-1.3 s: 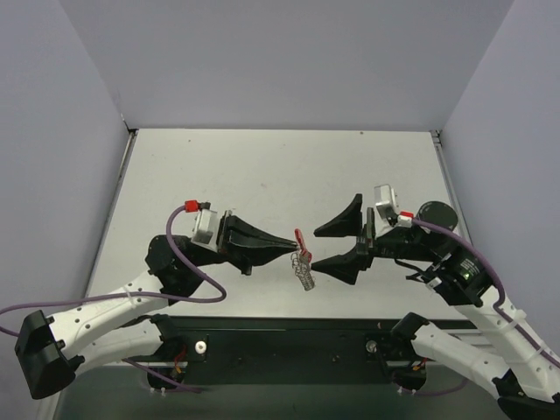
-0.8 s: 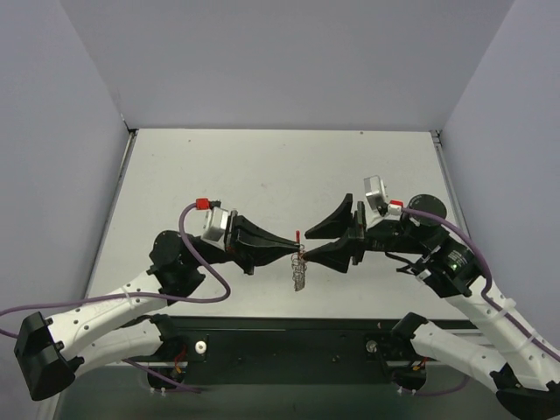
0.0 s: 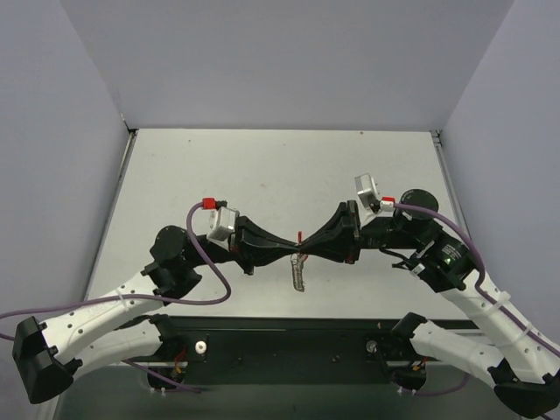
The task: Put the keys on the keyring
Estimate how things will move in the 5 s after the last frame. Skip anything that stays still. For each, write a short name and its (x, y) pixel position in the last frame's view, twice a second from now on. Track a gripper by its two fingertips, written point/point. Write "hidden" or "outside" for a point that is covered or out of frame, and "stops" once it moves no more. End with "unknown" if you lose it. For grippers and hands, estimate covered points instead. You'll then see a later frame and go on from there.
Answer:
metal keyring holder with red handle: (298, 264) (297, 266) (300, 270) (304, 274) (307, 275) (312, 273) (310, 269) (305, 258) (301, 258) (294, 264) (290, 264)
robot's left gripper: (298, 248)/(298, 248) (292, 235)/(293, 258) (300, 244)/(303, 266) (304, 250)/(305, 271) (314, 251)/(315, 257) (316, 256)/(316, 256) (313, 253)/(313, 253) (307, 247)/(307, 247) (307, 243)/(307, 243) (308, 244)/(308, 244) (313, 240)/(313, 240)
robot's right gripper: (300, 248)/(300, 248) (303, 253)/(303, 253) (308, 258)/(308, 258) (313, 257)/(313, 257) (314, 258)/(314, 258) (317, 257)/(317, 257) (315, 255)/(317, 247) (310, 254)/(317, 235) (308, 245)/(308, 245) stops

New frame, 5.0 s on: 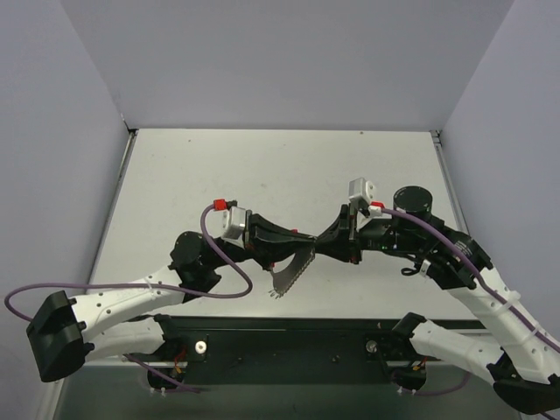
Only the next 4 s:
metal keyring holder with red handle: (290, 264) (292, 261) (305, 246) (304, 241) (311, 230) (315, 226) (310, 241) (309, 253) (308, 255)
robot's left gripper: (313, 240)/(313, 240) (317, 238)/(317, 238) (302, 230)/(302, 230) (304, 227)/(304, 227) (319, 207)/(319, 207) (318, 208)/(318, 208) (296, 254)/(297, 255) (273, 243)/(298, 258) (256, 235)/(283, 249)
robot's right gripper: (309, 247)/(309, 247) (311, 247)/(311, 247) (321, 262)/(332, 224) (321, 255)/(337, 220) (321, 252)/(340, 221) (320, 262)/(337, 233) (317, 272)/(333, 245) (318, 264)/(338, 240) (354, 219)/(385, 217)

